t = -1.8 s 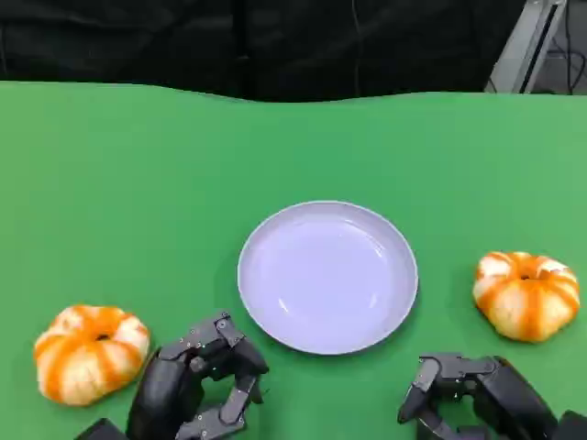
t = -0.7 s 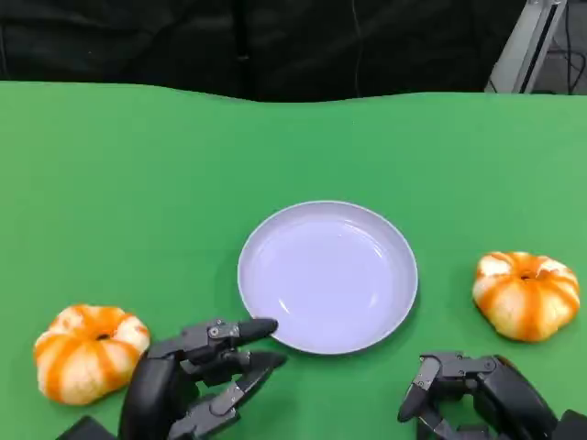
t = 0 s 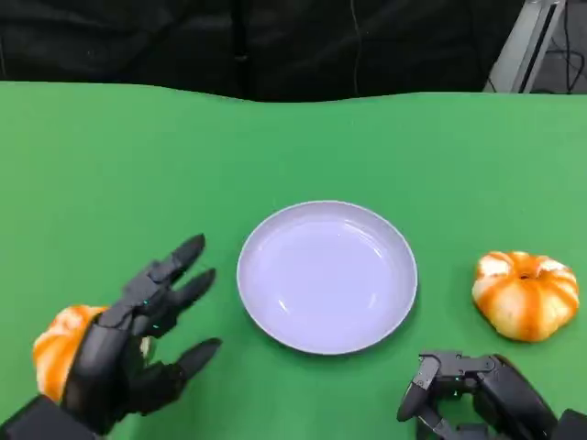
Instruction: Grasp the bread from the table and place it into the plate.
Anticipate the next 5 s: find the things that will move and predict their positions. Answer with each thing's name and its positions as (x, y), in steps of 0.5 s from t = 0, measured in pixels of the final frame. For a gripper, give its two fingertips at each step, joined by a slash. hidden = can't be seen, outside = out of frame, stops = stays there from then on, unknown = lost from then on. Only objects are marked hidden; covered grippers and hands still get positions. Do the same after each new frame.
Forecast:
orange-striped round bread: (92, 355) (92, 355) (92, 355) (92, 355) (87, 352) (91, 349) (90, 349) (91, 350) (97, 350) (113, 334) (159, 296)
left black robot gripper: (220, 341)/(203, 236) (180, 352)/(161, 255) (144, 366)/(123, 273) (128, 381)/(108, 297) (111, 381)/(100, 312) (110, 375)/(102, 310) (107, 372)/(104, 310) (109, 372)/(104, 322) (114, 375)/(109, 330) (130, 368)/(122, 320) (178, 339)/(168, 284)

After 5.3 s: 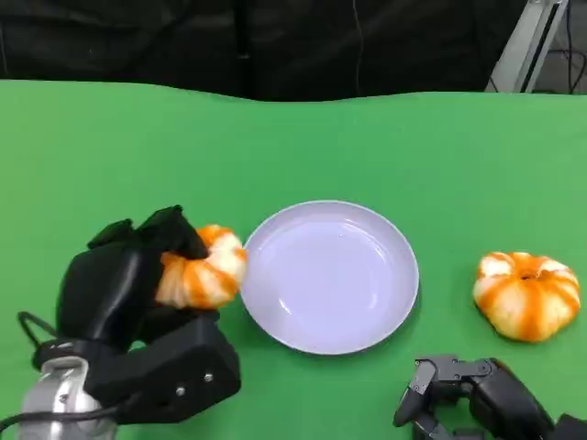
orange-striped round bread: (197, 267) (238, 259) (278, 260) (301, 253) (321, 258) (332, 267) (332, 289) (333, 301) stops
left black robot gripper: (217, 314)/(206, 256) (256, 305)/(248, 247) (288, 300)/(291, 248) (307, 289)/(314, 239) (327, 289)/(336, 243) (338, 291)/(351, 249) (345, 281)/(352, 218) (345, 262)/(346, 184) (316, 249)/(314, 168) (262, 255)/(260, 171) (232, 310)/(239, 215)
right black robot gripper: (415, 414)/(395, 424) (407, 412)/(388, 423) (405, 414)/(386, 424) (404, 415)/(384, 425) stops

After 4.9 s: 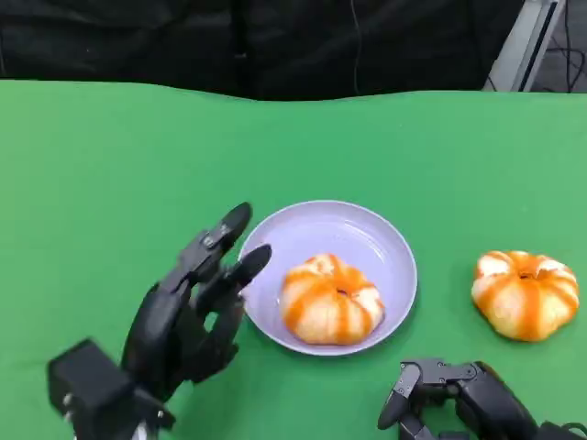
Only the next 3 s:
left black robot gripper: (241, 299)/(249, 203) (194, 353)/(202, 259) (234, 368)/(210, 282) (236, 373)/(238, 322) (238, 379)/(267, 362) (232, 380)/(266, 384) (236, 381)/(262, 388)

